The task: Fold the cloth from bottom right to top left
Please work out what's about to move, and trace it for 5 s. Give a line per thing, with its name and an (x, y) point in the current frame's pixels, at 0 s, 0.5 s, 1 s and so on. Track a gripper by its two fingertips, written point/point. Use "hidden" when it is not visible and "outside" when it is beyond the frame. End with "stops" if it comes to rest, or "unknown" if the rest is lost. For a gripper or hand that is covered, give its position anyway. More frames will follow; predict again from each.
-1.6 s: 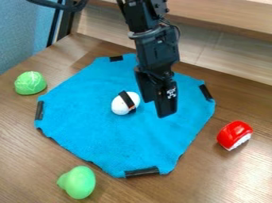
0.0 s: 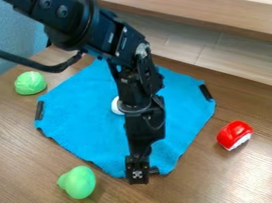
blue cloth: (125, 113) (125, 113) (125, 113) (126, 113) (127, 113) (125, 108) (123, 102) (121, 98) (121, 94) (121, 89) (119, 85)
black robot gripper: (139, 182)/(138, 156) (136, 184)/(136, 163) (133, 187)/(134, 170) (138, 182)/(138, 172) (143, 178)/(142, 172) (144, 142)/(143, 137) (138, 108)/(137, 104) (129, 84)/(127, 80) (122, 73)/(120, 70) (116, 64)/(114, 61) (109, 57)/(107, 55)

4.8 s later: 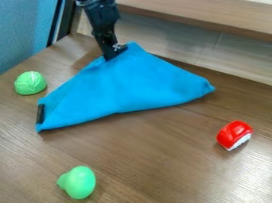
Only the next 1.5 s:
blue cloth: (121, 86) (116, 84) (113, 87) (111, 89)
black robot gripper: (112, 58)/(110, 56) (106, 57)/(104, 54) (105, 61)/(100, 57) (105, 64)/(96, 59)

